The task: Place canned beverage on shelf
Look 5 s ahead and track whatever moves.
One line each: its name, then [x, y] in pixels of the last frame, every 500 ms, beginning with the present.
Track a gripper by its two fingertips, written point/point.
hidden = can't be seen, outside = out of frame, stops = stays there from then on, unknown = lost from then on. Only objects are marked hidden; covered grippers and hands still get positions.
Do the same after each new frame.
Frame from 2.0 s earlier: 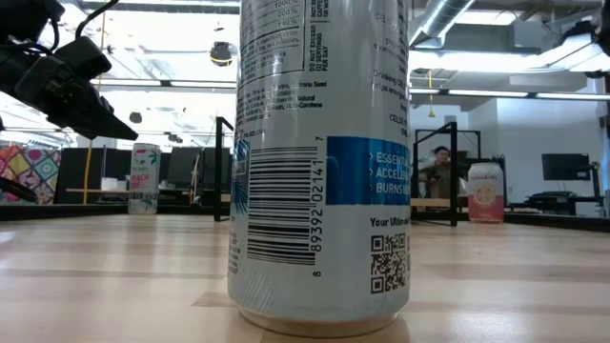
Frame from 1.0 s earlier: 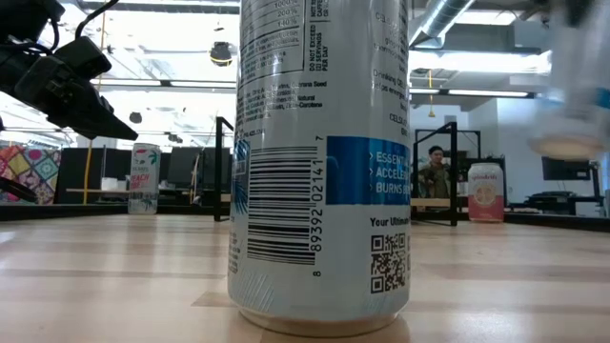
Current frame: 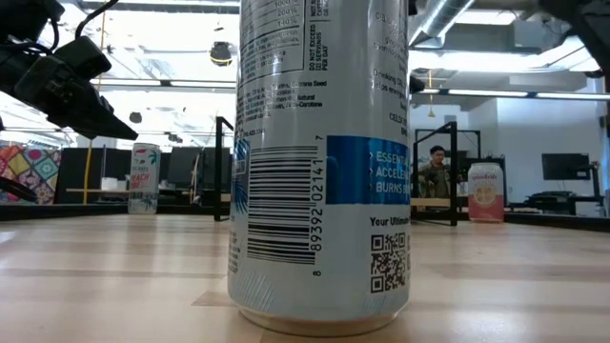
robot's right gripper: [369, 126]/[387, 132] [370, 135]/[390, 140] [363, 134]/[381, 140] [361, 134]/[379, 141] [361, 134]/[379, 141] [343, 130]/[361, 138] [359, 132]/[379, 139] [354, 130]/[381, 140] [359, 108]/[380, 121] [365, 107]/[360, 114] [372, 119]/[363, 125]

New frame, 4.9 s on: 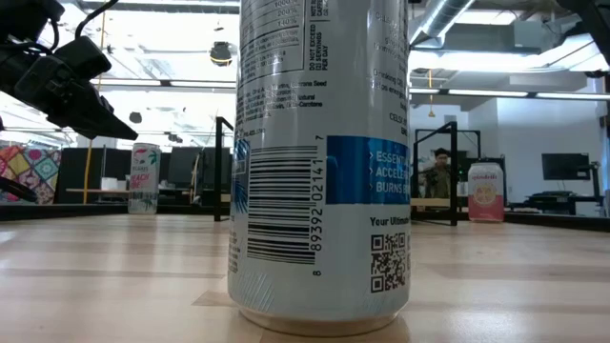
robot's right gripper: [369, 115]/[361, 121] [365, 123]/[358, 126] [366, 132]/[362, 135] [360, 132]/[363, 135] [352, 131]/[369, 136] [355, 132]/[374, 137] [372, 130]/[391, 132] [368, 123]/[386, 125] [376, 124]/[395, 126] [369, 123]/[386, 125] [369, 123]/[373, 124]

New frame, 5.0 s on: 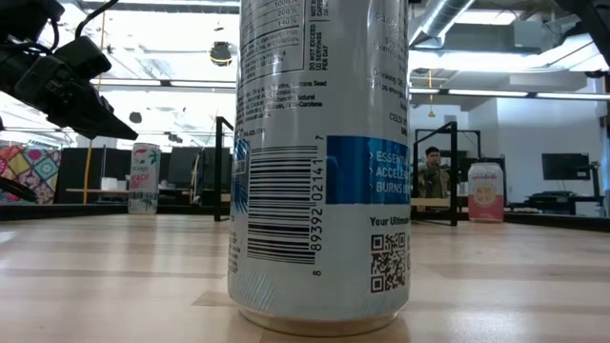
robot's right gripper: [369, 123]/[373, 124] [368, 119]/[360, 121] [362, 121]/[359, 127] [365, 132]/[362, 136] [365, 132]/[363, 136] [368, 130]/[367, 133] [363, 98]/[375, 106] [352, 107]/[384, 116] [345, 132]/[378, 138] [356, 136]/[378, 139] [366, 137]/[376, 140]

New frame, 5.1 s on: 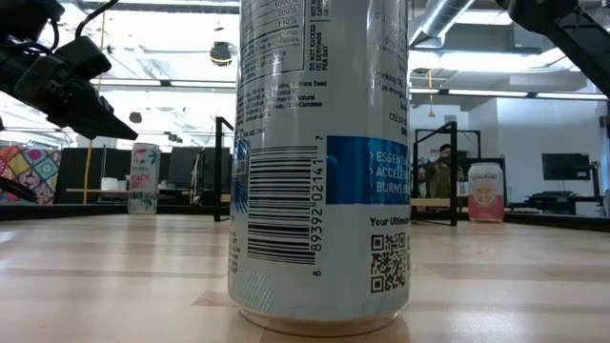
robot's right gripper: [367, 137]/[374, 140] [372, 124]/[374, 128] [377, 110]/[371, 115] [376, 112]/[363, 114] [375, 112]/[360, 113] [366, 113]/[352, 112] [370, 110]/[356, 112] [380, 134]/[365, 135] [367, 133]/[354, 134] stops

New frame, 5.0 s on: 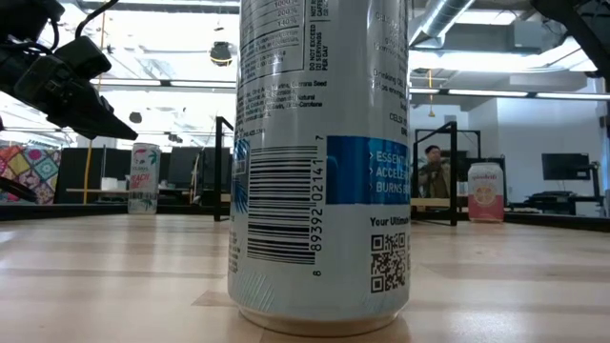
robot's right gripper: [364, 132]/[354, 133] [362, 132]/[350, 132] [361, 108]/[364, 112] [340, 106]/[369, 116] [339, 129]/[371, 135] [340, 129]/[369, 135] [345, 130]/[364, 134] [357, 133]/[368, 136] [363, 135]/[365, 136] stops

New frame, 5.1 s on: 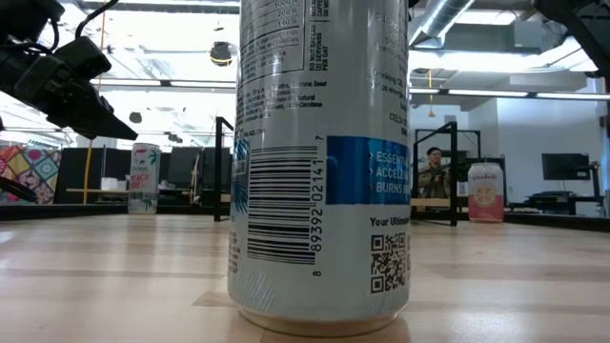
robot's right gripper: [363, 133]/[361, 136] [363, 132]/[360, 135] [364, 133]/[361, 134] [358, 129]/[354, 131] [363, 124]/[359, 131] [361, 125]/[357, 132] [360, 126]/[357, 132] [359, 126]/[356, 133] [364, 114]/[361, 120] [353, 91]/[373, 106] [353, 101]/[378, 109]

